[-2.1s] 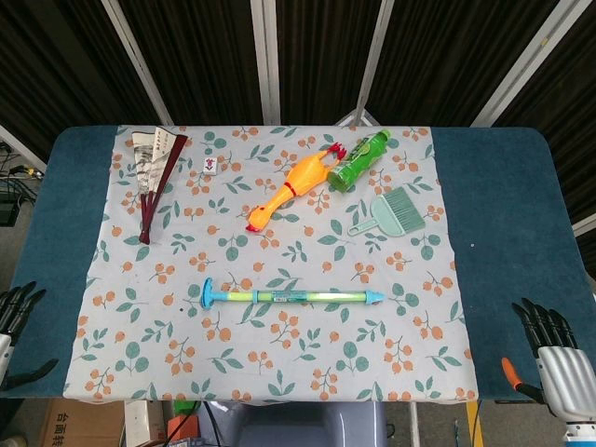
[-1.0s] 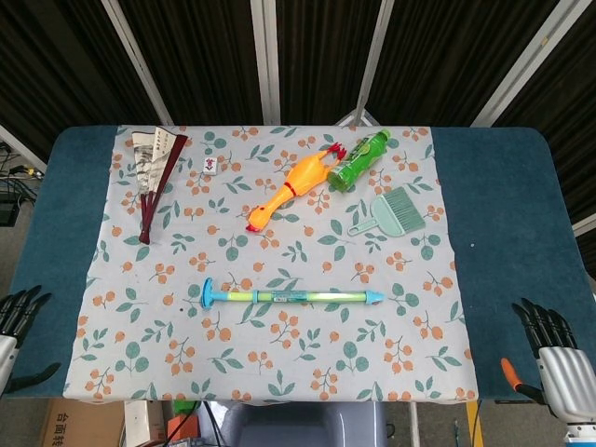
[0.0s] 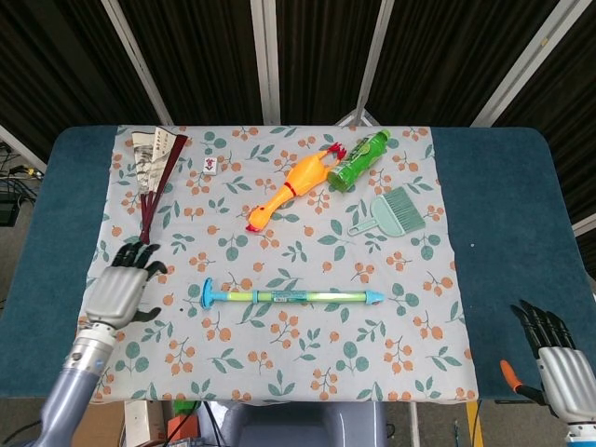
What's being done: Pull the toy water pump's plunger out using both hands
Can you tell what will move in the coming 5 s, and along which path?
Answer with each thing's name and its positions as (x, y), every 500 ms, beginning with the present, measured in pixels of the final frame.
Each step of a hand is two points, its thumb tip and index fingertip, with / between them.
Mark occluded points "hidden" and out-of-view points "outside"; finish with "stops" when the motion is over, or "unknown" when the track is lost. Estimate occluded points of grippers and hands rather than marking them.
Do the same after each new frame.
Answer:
blue and green toy water pump: (292, 296) (292, 296) (292, 296) (292, 296) (291, 298) (294, 299) (297, 299) (299, 301) (298, 303) stops
left robot hand: (159, 309)/(166, 272) (213, 300)/(216, 277) (222, 300)/(225, 282) (223, 303)/(227, 287) (223, 304)/(226, 289) (226, 304)/(230, 290) (227, 302)/(231, 289) (228, 303)/(232, 291) stops
right robot hand: (503, 361)/(511, 305) (505, 362)/(514, 306) (504, 362)/(513, 306) (504, 362)/(513, 306) (505, 361)/(515, 306) (486, 352)/(494, 297) (438, 314)/(439, 259) (394, 318)/(391, 269) (381, 321)/(377, 286) (380, 322)/(378, 294) (374, 322)/(372, 297)

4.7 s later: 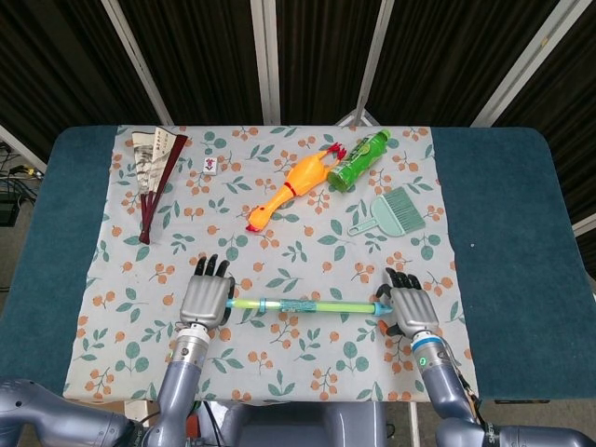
blue and green toy water pump: (299, 305) (300, 305) (298, 306) (298, 306) (302, 298) (305, 291) (306, 284) (306, 280) (306, 277) (308, 272) (308, 269)
left robot hand: (228, 308)/(232, 296) (230, 307)/(233, 295) (227, 308)/(230, 296) (226, 309)/(229, 297) (225, 307)/(227, 295) (214, 301)/(215, 289) (198, 294)/(198, 282) (183, 288)/(183, 276) (174, 288)/(174, 276) (173, 298)/(177, 263) (168, 306)/(174, 248)
right robot hand: (380, 322)/(377, 295) (371, 321)/(369, 299) (370, 320)/(369, 302) (371, 316)/(370, 300) (385, 304)/(382, 286) (399, 296)/(398, 278) (414, 290)/(415, 272) (427, 286)/(427, 269) (435, 284)/(436, 267) (441, 289)/(444, 249) (440, 290)/(446, 238)

